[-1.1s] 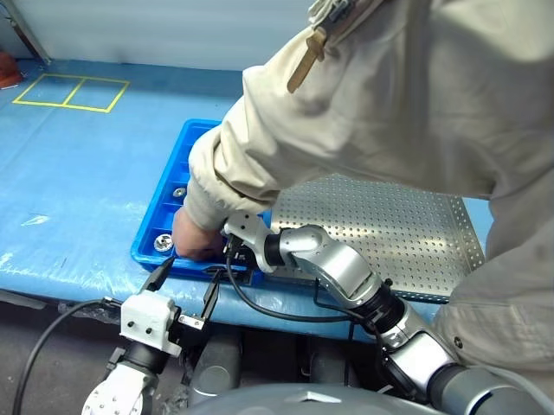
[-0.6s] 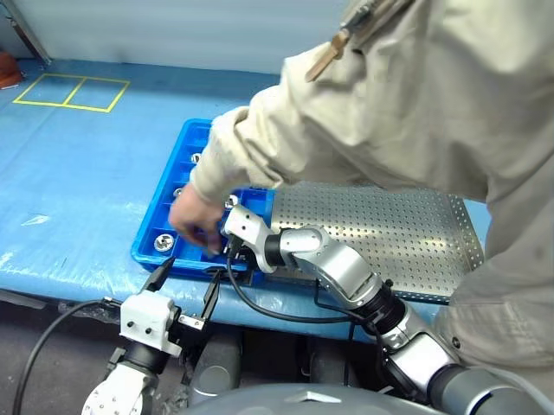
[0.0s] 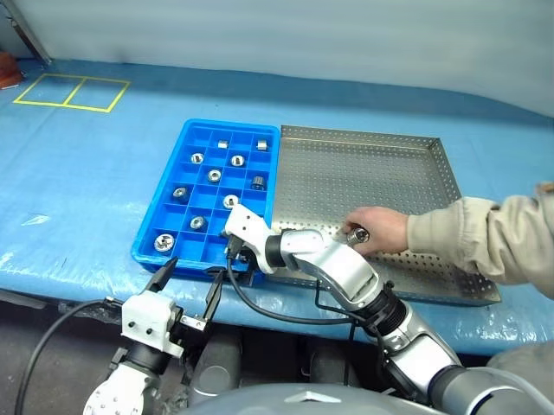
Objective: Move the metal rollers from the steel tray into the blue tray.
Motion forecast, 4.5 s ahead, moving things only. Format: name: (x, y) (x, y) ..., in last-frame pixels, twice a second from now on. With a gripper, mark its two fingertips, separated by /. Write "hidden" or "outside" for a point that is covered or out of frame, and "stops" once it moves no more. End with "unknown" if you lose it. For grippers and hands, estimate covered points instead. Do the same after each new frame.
metal roller: (357, 236) hidden hidden hidden (324, 225) (315, 224) (254, 197) (204, 228) (215, 251) (214, 251)
left gripper: (177, 257)/(222, 271) (183, 249)/(227, 266) (189, 242)/(232, 261) (202, 227)/(242, 250) (224, 226)/(258, 254) (223, 230)/(258, 257) (184, 234)/(225, 250) (156, 257)/(204, 264) (162, 249)/(211, 258) (151, 233)/(201, 245)
right gripper: (204, 271)/(219, 243) (218, 237)/(239, 212) (233, 203)/(259, 180) (283, 196)/(309, 182) (303, 220)/(329, 211) (301, 226)/(318, 215) (244, 205)/(259, 190) (194, 240)/(211, 221) (206, 253)/(224, 229) (223, 231)/(243, 213)

